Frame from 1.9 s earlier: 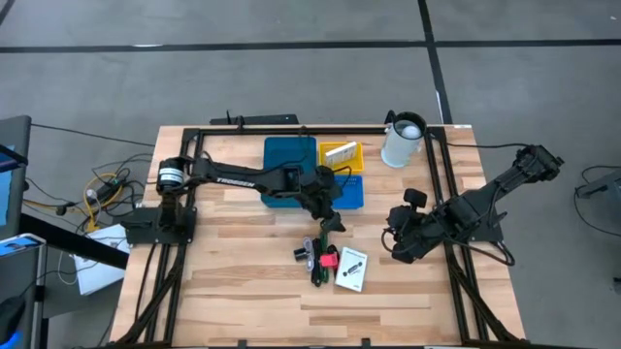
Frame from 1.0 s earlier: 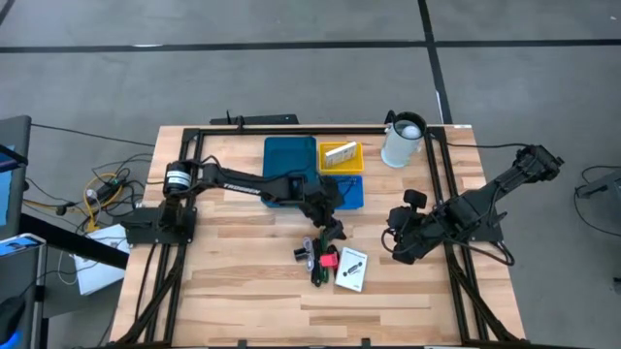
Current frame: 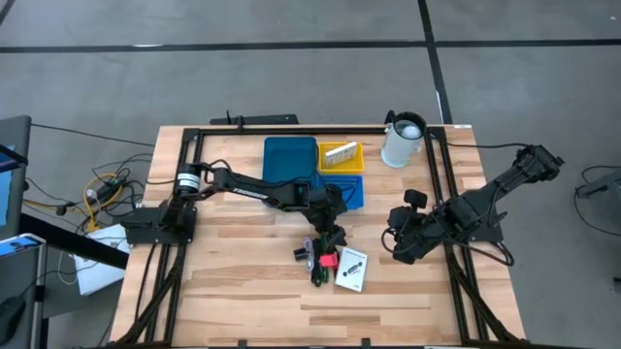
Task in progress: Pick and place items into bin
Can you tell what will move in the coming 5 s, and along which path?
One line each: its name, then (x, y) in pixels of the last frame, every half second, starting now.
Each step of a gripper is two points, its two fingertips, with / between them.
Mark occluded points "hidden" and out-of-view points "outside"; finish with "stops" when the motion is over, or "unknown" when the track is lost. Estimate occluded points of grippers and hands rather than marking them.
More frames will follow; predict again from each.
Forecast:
robot's left gripper: (339, 237)/(346, 246) (341, 238)/(347, 247) (342, 240)/(348, 249) (343, 245)/(349, 253) (343, 246)/(349, 255) (344, 248)/(349, 256) (343, 247)/(349, 256) (339, 233)/(345, 241) (336, 228)/(338, 241) (309, 215)/(310, 238) (269, 196)/(273, 217)
robot's right gripper: (386, 230)/(388, 222) (386, 230)/(388, 222) (386, 230)/(388, 221) (386, 230)/(388, 221) (386, 230)/(388, 221) (386, 230)/(388, 221) (386, 230)/(388, 221) (386, 230)/(388, 221) (386, 230)/(387, 222) (375, 247)/(377, 239) (353, 268)/(357, 260)

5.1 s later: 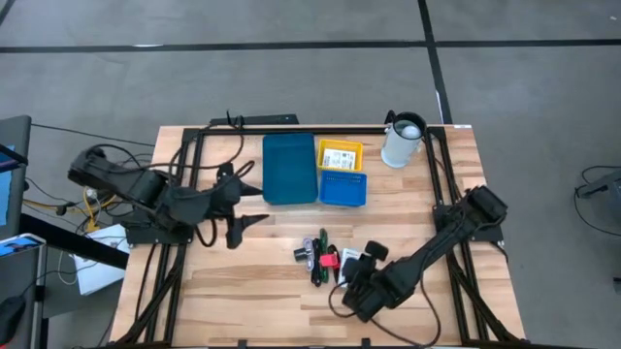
white box with adapter picture: (353, 269) (353, 269) (353, 269) (353, 269) (353, 269) (353, 269) (355, 269) (358, 267) (352, 243) (339, 195) (336, 161)
robot's left gripper: (265, 193)/(269, 215) (259, 197)/(262, 218) (259, 199)/(262, 220) (259, 199)/(262, 220) (259, 199)/(262, 220) (259, 199)/(262, 220) (259, 200)/(262, 221) (259, 201)/(262, 222) (259, 201)/(262, 222) (258, 205)/(260, 226) (258, 205)/(259, 226)
robot's right gripper: (347, 274)/(352, 264) (346, 298)/(356, 280) (347, 297)/(356, 280) (346, 292)/(354, 274) (347, 289)/(353, 272) (349, 284)/(352, 275) (350, 286)/(351, 284) (353, 282)/(353, 282) (347, 259)/(347, 259) (337, 208)/(337, 208) (333, 173)/(333, 173)

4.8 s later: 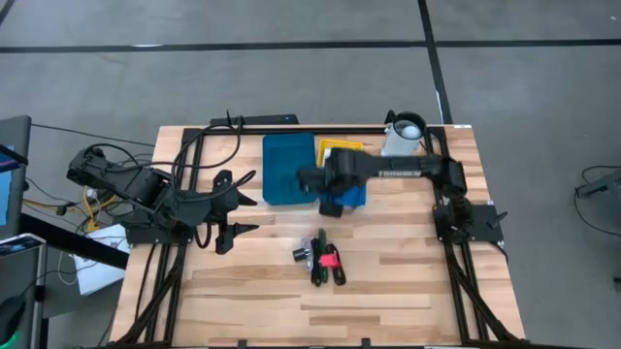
white box with adapter picture: (336, 165) (338, 155) (339, 153) (341, 152) (343, 151) (343, 151) (342, 151) (333, 161) stops
robot's left gripper: (258, 205)/(259, 226) (257, 208)/(258, 229) (257, 211)/(257, 232) (258, 210)/(257, 231) (258, 209)/(258, 230) (258, 207)/(258, 228) (258, 208)/(259, 228) (258, 208)/(259, 228) (257, 208)/(259, 229) (247, 193)/(252, 214) (228, 193)/(227, 213)
robot's right gripper: (333, 184)/(333, 184) (338, 162)/(338, 162) (338, 160)/(338, 160) (341, 155)/(341, 155) (342, 156)/(342, 155) (340, 155)/(340, 153) (340, 152)/(340, 150) (339, 153)/(340, 148) (339, 152)/(340, 145) (349, 178)/(350, 171) (348, 204)/(348, 195)

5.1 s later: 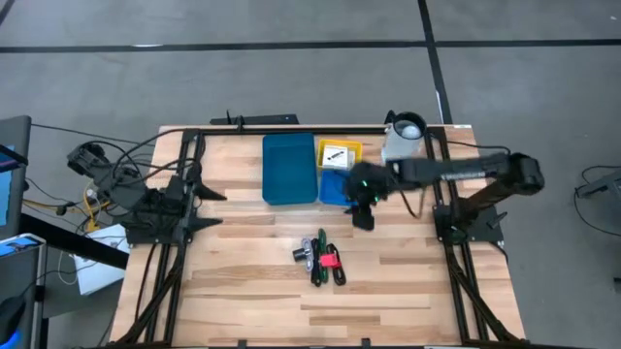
robot's left gripper: (228, 200)/(224, 221) (229, 214)/(221, 235) stops
robot's right gripper: (345, 212)/(345, 202) (340, 237)/(342, 225) (338, 252)/(340, 236) (339, 262)/(341, 245) (338, 263)/(340, 247) (335, 267)/(336, 250) stops

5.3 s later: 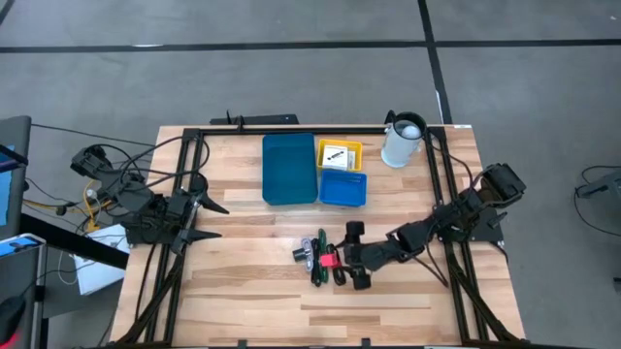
pink charger block: (328, 260) (328, 260) (328, 260) (327, 260) (326, 259) (327, 253) (334, 217) hidden hidden hidden (354, 198)
robot's left gripper: (230, 215)/(223, 236) (230, 215)/(223, 236) (230, 216)/(223, 237) (230, 216)/(223, 237) (230, 216)/(223, 237) (230, 216)/(223, 237) (230, 217)/(223, 237) (230, 216)/(223, 237) (230, 216)/(223, 237) (230, 213)/(223, 235) (236, 243)/(225, 264)
robot's right gripper: (335, 266)/(333, 248) (330, 270)/(328, 253) (330, 268)/(327, 251) (330, 264)/(329, 254) (328, 263)/(327, 253) (328, 259)/(327, 250) (331, 225)/(332, 216) (343, 191)/(344, 182) (341, 196)/(343, 180) (347, 221)/(351, 205) (351, 240)/(355, 224)

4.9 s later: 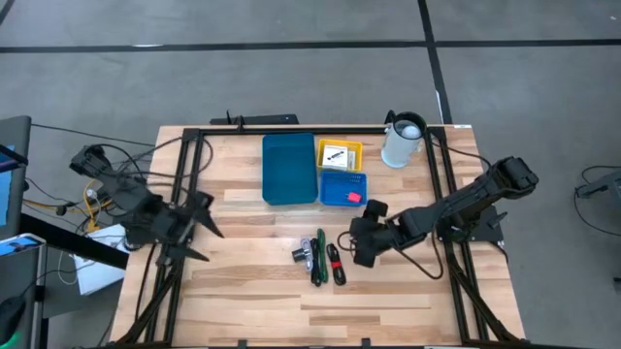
robot's left gripper: (225, 239)/(212, 260) (275, 229)/(276, 250) (285, 229)/(290, 246) (301, 246)/(306, 262) (300, 242)/(305, 258) (299, 242)/(303, 258) (298, 247)/(302, 263) (296, 250)/(300, 266) (298, 249)/(301, 265) (298, 249)/(301, 265) (297, 256)/(300, 270)
robot's right gripper: (350, 239)/(354, 223) (359, 239)/(363, 222) (369, 242)/(371, 224) (380, 237)/(382, 220) (389, 233)/(391, 217) (390, 236)/(391, 219) stops

